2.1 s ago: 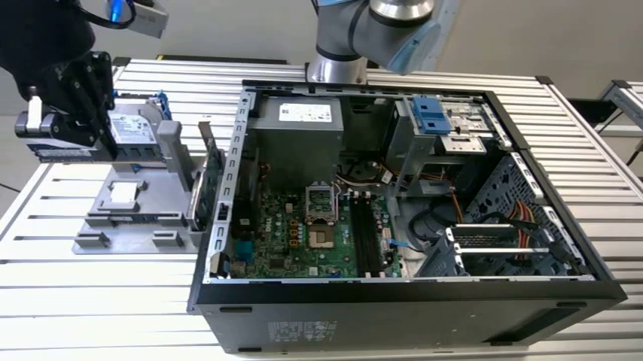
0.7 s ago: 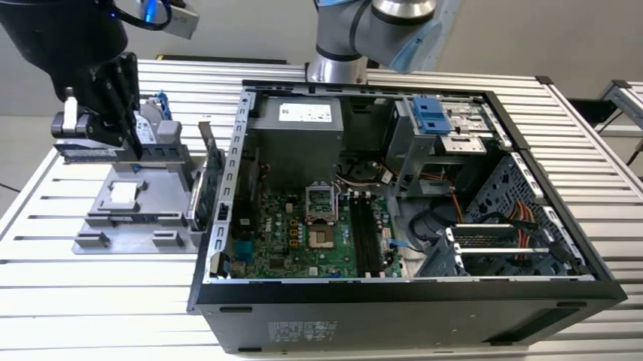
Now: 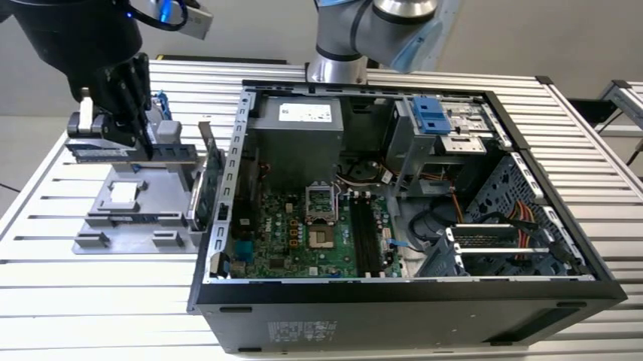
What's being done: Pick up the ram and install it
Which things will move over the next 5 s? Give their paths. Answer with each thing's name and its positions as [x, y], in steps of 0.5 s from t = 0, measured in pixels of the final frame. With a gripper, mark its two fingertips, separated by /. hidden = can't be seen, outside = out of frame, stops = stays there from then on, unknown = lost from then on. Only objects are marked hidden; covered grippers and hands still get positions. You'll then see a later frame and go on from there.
RAM stick: [133, 153] [143, 153] [153, 153] [166, 153] [182, 153] [195, 153] [205, 153] [216, 153] [228, 153] [238, 153] [248, 153]
gripper: [145, 155]/[145, 155] [155, 155]/[155, 155] [165, 155]/[165, 155] [175, 156]/[175, 156] [188, 156]/[188, 156] [205, 156]/[205, 156] [215, 156]/[215, 156] [225, 156]/[225, 156] [236, 156]/[236, 156] [246, 156]/[246, 156] [256, 156]/[256, 156]

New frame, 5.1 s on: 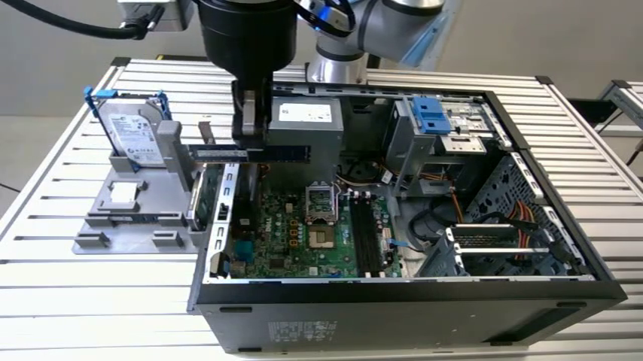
RAM stick: [250, 153] [259, 153] [268, 153] [276, 153] [283, 153] [291, 153] [300, 153] [308, 153] [318, 153] [327, 153] [336, 153]
gripper: [258, 156]/[258, 156] [267, 156]/[267, 156] [275, 156]/[275, 156] [283, 156]/[283, 156] [291, 156]/[291, 156] [300, 156]/[300, 156] [309, 156]/[309, 156] [318, 156]/[318, 156] [327, 156]/[327, 156] [335, 157]/[335, 157] [344, 157]/[344, 157]

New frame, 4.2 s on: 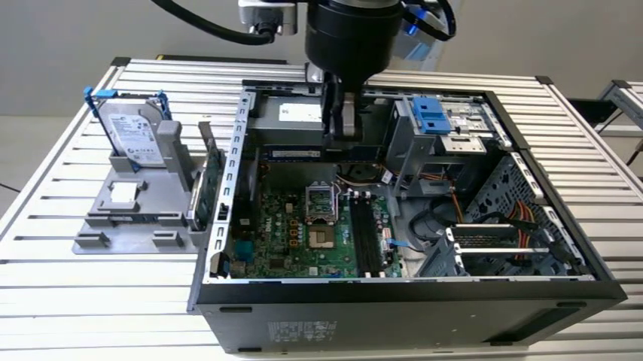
RAM stick: [321, 153] [331, 153] [340, 153] [349, 153] [359, 153] [368, 154] [378, 154] [387, 154] [394, 154] [397, 154] [400, 154]
gripper: [330, 156]/[330, 156] [339, 157]/[339, 157] [348, 157]/[348, 157] [356, 157]/[356, 157] [365, 157]/[365, 157] [375, 157]/[375, 157] [385, 157]/[385, 157] [395, 157]/[395, 157] [402, 157]/[402, 157] stops

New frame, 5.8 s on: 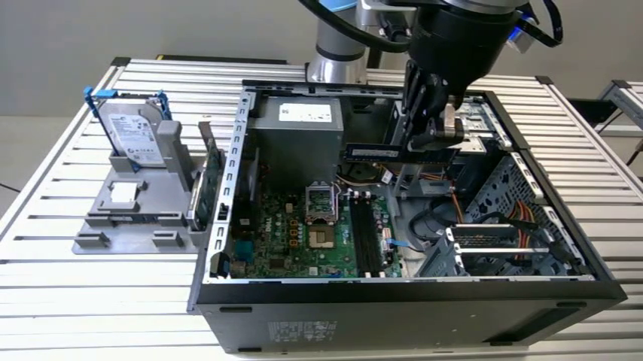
RAM stick: [400, 153] [400, 153] [400, 152] [399, 150] [399, 147] [398, 145] stops
gripper: [407, 157]/[407, 157] [407, 157]/[407, 157] [407, 157]/[407, 157] [406, 157]/[406, 157] [405, 153]/[405, 153] [404, 149]/[404, 149] [403, 145]/[403, 145] stops

